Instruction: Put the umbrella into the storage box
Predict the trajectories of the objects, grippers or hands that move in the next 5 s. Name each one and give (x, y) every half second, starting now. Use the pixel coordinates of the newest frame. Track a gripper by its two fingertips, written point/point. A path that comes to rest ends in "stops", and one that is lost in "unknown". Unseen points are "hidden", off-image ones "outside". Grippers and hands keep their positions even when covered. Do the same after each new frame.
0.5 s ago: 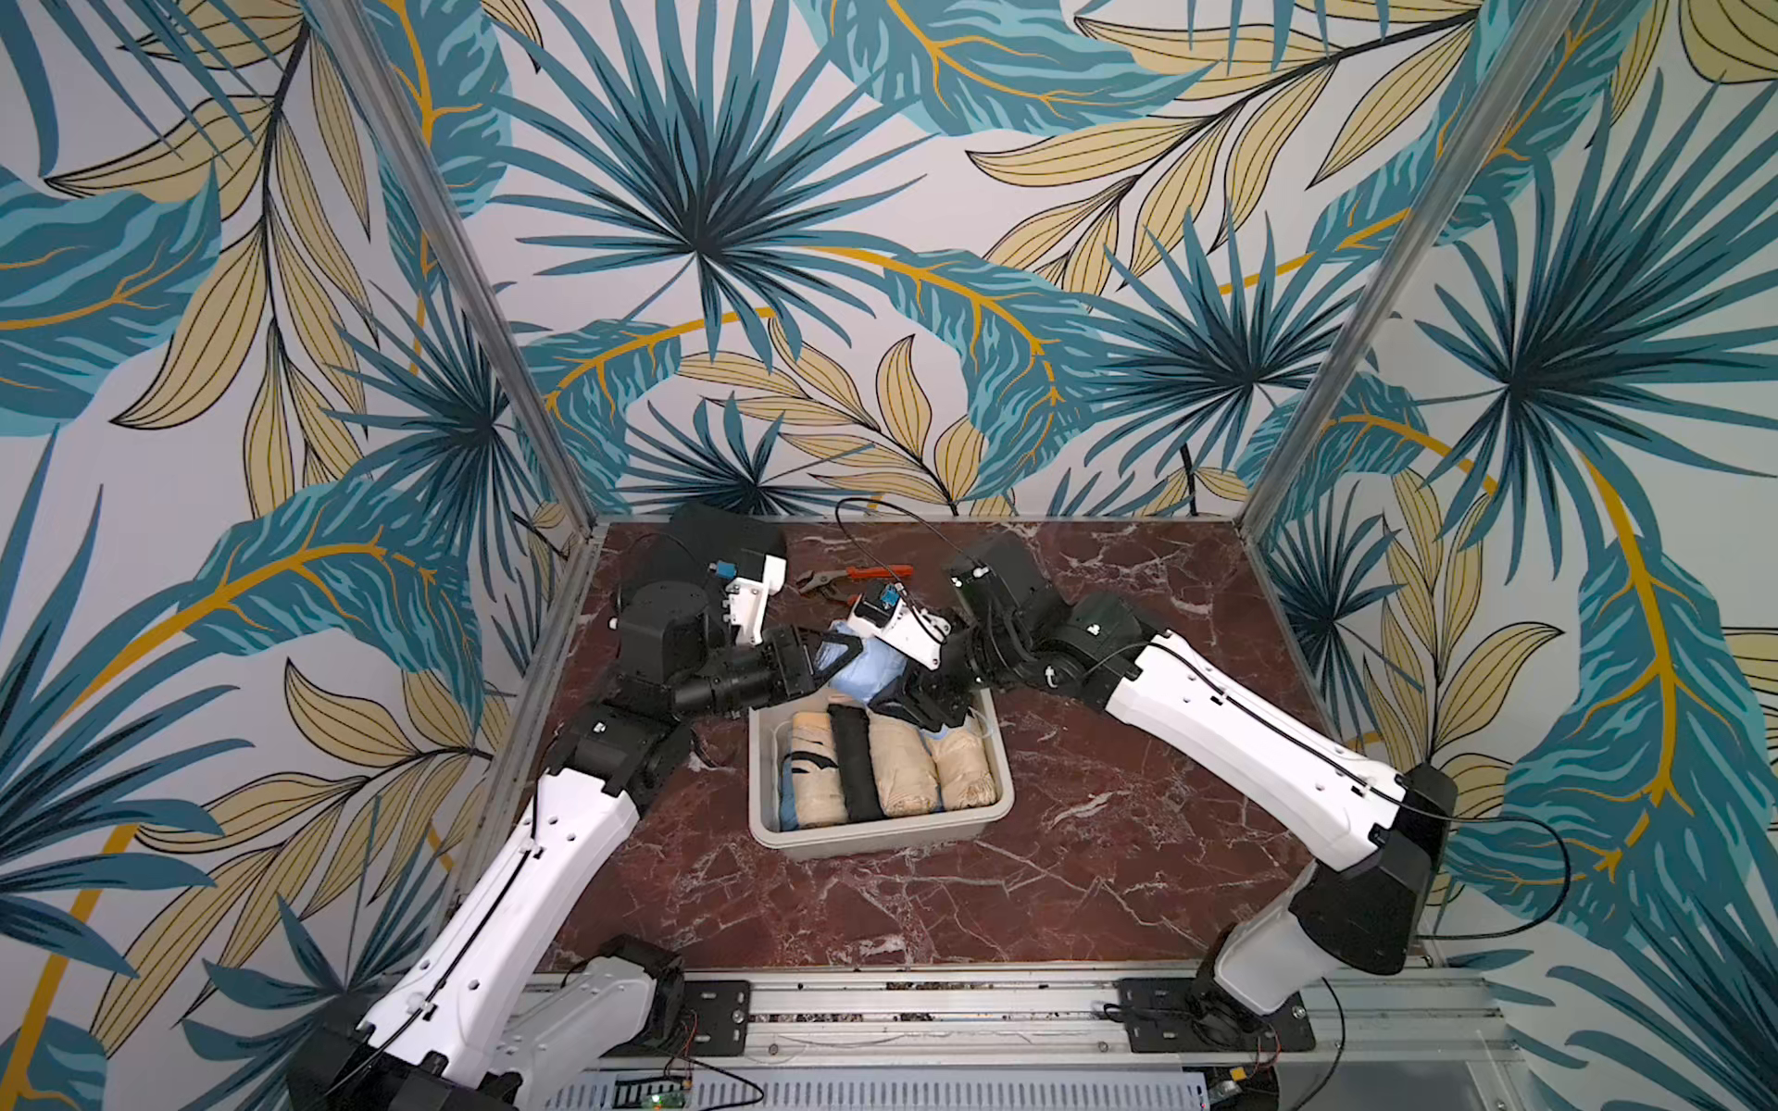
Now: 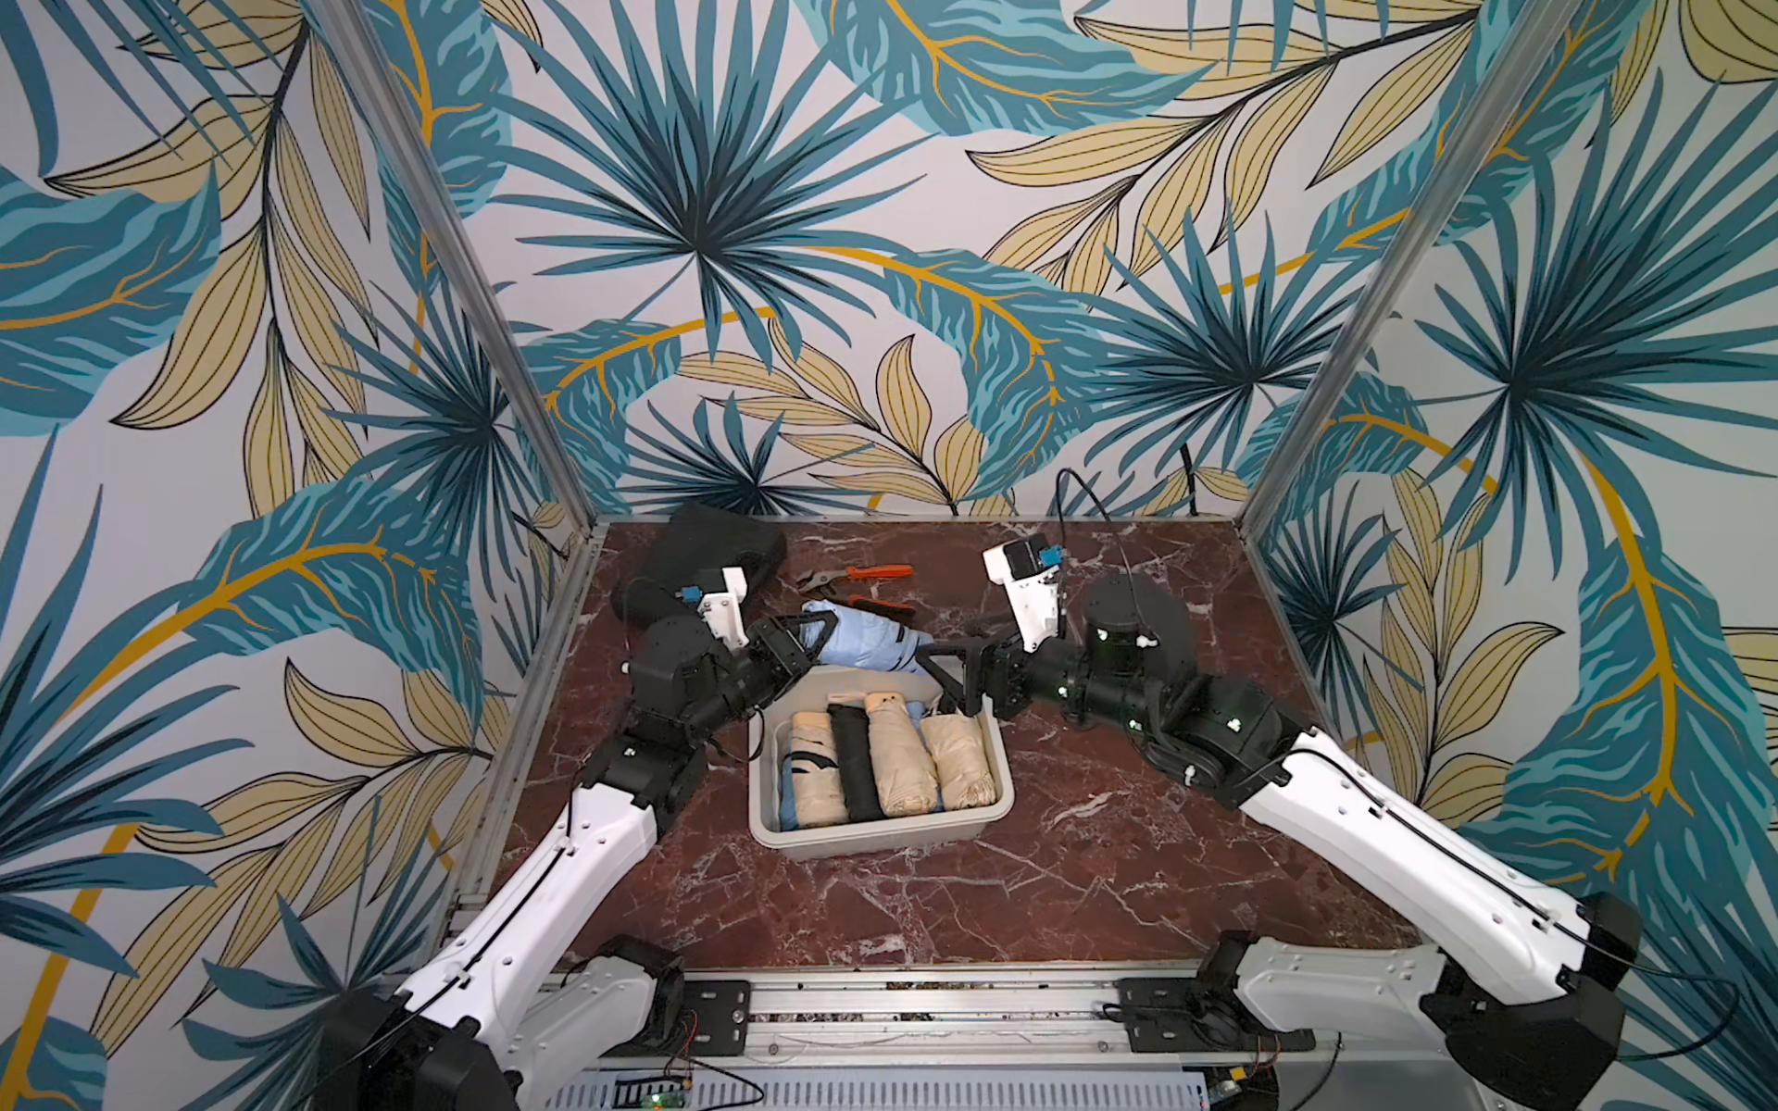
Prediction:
light blue folded umbrella: (870, 639) (850, 625) (830, 611) (831, 602) (843, 623) (827, 704) (804, 755) (797, 759) (819, 743) (842, 728) (842, 728)
beige plastic storage box: (881, 758) (881, 758) (881, 758) (881, 758) (881, 758) (881, 758) (881, 758) (886, 753) (911, 737) (933, 725) (933, 725)
robot's left gripper: (823, 627)/(832, 616) (796, 603)/(799, 590) (780, 615)/(781, 603) (766, 636)/(764, 599) (731, 721)/(755, 674) (710, 774)/(755, 740) (734, 790)/(765, 768) (755, 779)/(767, 771) (798, 744)/(806, 740) (746, 679)/(810, 656) (625, 699)/(696, 673)
robot's right gripper: (917, 653)/(964, 627) (840, 619)/(868, 643) (816, 593)/(829, 617) (810, 584)/(816, 593) (863, 604)/(877, 608) (812, 718)/(827, 716) (782, 764)/(797, 762) (779, 751)/(823, 739) (913, 653)/(964, 646) (1082, 643)/(1163, 653) (1128, 704)/(1201, 713)

